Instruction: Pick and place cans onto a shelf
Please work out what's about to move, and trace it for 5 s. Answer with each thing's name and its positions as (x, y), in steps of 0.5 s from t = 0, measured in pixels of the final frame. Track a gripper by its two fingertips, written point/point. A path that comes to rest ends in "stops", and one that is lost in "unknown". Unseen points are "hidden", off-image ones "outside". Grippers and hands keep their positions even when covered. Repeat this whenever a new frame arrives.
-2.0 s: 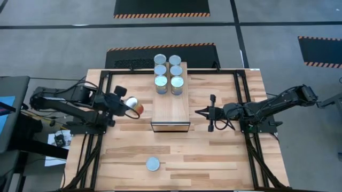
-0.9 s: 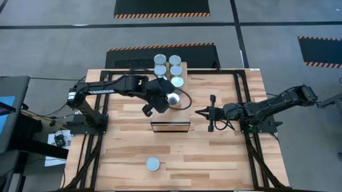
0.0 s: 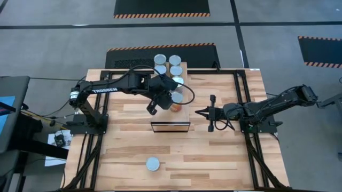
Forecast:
robot's left gripper: (172, 101)/(172, 102) (174, 99)/(173, 100) (164, 104)/(164, 104) (169, 102)/(169, 102) (171, 98)/(171, 98) (172, 96)/(172, 96) (166, 95)/(166, 95) (162, 110)/(162, 110) (162, 116)/(162, 116) stops
robot's right gripper: (195, 112)/(195, 112) (195, 112)/(195, 112) (195, 112)/(195, 112) (185, 112)/(185, 111) (184, 111)/(184, 111) (184, 109)/(184, 109) (183, 111)/(183, 111) (176, 114)/(176, 114) (176, 110)/(176, 109) stops

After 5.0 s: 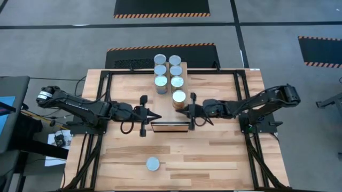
orange-labelled can: (153, 163) (153, 163) (153, 163) (153, 163) (153, 163) (153, 163) (153, 162) (152, 157) (151, 158) (157, 129) (159, 117)
robot's left gripper: (162, 117)/(162, 117) (156, 137)/(156, 137) (149, 147)/(149, 147) (149, 160)/(148, 163) (155, 168)/(154, 173) (154, 166)/(153, 171) (154, 166)/(153, 171) (151, 161)/(151, 161) (149, 164)/(149, 164) (154, 134)/(154, 134) (158, 104)/(158, 104)
robot's right gripper: (176, 110)/(176, 110) (188, 123)/(188, 123) (194, 116)/(194, 115) stops

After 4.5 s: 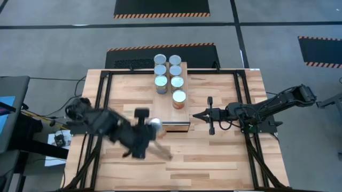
orange-labelled can: (157, 129) (159, 117) (161, 106) (162, 98) stops
robot's left gripper: (154, 134)/(154, 134) (158, 104)/(158, 104) (160, 102)/(160, 102) (163, 100)/(163, 100) (163, 100)/(163, 100) (161, 98)/(161, 100) (161, 97)/(161, 99) (161, 99)/(161, 100) (162, 98)/(161, 102) (157, 97)/(157, 101) (149, 106)/(148, 109)

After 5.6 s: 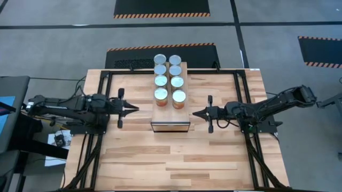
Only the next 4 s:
robot's left gripper: (139, 109)/(139, 109) (137, 112)/(137, 112) (133, 107)/(133, 107) (133, 106)/(133, 106) (134, 107)/(134, 107) (133, 103)/(133, 103) stops
robot's right gripper: (193, 114)/(193, 113) (194, 108)/(194, 107) (204, 100)/(204, 100) (214, 99)/(214, 99) (215, 96)/(215, 96) stops

